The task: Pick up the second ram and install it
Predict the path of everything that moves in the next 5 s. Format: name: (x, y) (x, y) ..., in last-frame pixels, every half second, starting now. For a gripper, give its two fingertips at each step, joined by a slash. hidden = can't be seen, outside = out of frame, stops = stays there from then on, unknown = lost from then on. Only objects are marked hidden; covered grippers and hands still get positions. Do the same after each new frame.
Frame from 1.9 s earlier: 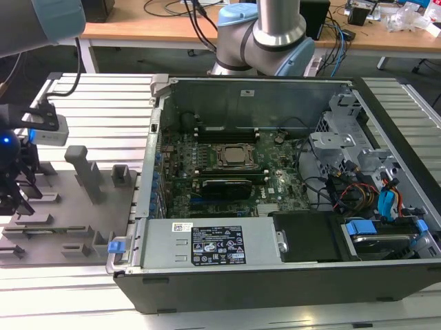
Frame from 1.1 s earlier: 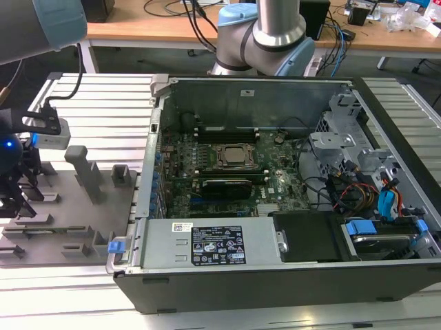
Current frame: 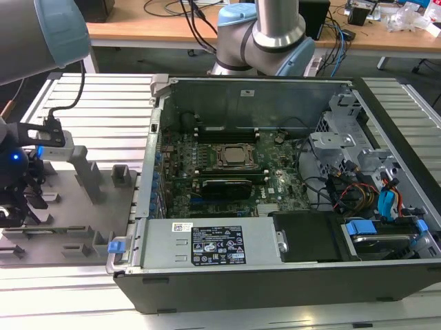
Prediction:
black robot gripper: (39, 223)/(46, 207) (42, 229)/(49, 213) (44, 233)/(52, 217) (46, 236)/(53, 220) (47, 238)/(54, 222) (47, 237)/(54, 223) (47, 235)/(52, 224) (47, 233)/(51, 226) (47, 232)/(50, 227) (47, 230)/(49, 226) (45, 228)/(48, 225)

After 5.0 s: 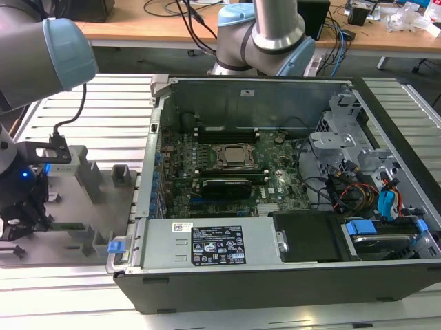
green RAM stick: (42, 227) (40, 225) (40, 223) (38, 221) (37, 219) (36, 217) (34, 213) (31, 209) (29, 205) (27, 201) (24, 196)
black robot gripper: (45, 228)/(48, 225) (44, 227)/(46, 223) (43, 225)/(45, 221) (42, 223)/(44, 219) (40, 221)/(42, 217) (39, 219)/(41, 215) (36, 215)/(38, 211) (33, 211)/(35, 207) (30, 207)/(32, 203) (26, 202)/(28, 199) (22, 198)/(24, 195)

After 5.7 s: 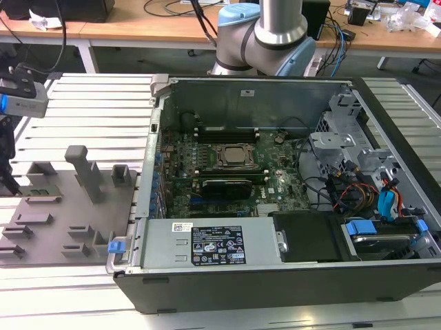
green RAM stick: (21, 190) (20, 186) (19, 182) (18, 178) (17, 174) (17, 169) (16, 162) (15, 155) (15, 146) (15, 134) (16, 122)
black robot gripper: (17, 192)/(19, 189) (14, 189)/(16, 185) (10, 185)/(12, 182) (7, 181)/(9, 177) (4, 178)/(6, 175) outside outside outside outside outside outside

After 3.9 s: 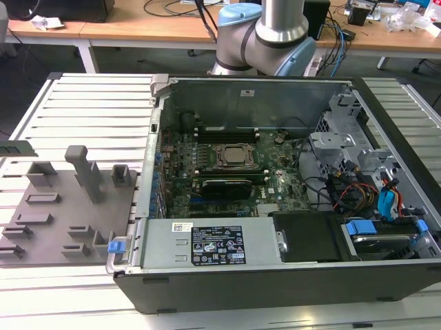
green RAM stick: (14, 148) (15, 137) (16, 125) (18, 111) (20, 104) (22, 103) (28, 103) (40, 103) (56, 103) (72, 103) (87, 103)
black robot gripper: outside outside outside outside outside (4, 105)/(5, 102) (20, 105)/(22, 102) (36, 105)/(38, 102) (53, 105)/(55, 102) (70, 105)/(72, 102) (87, 105)/(88, 102)

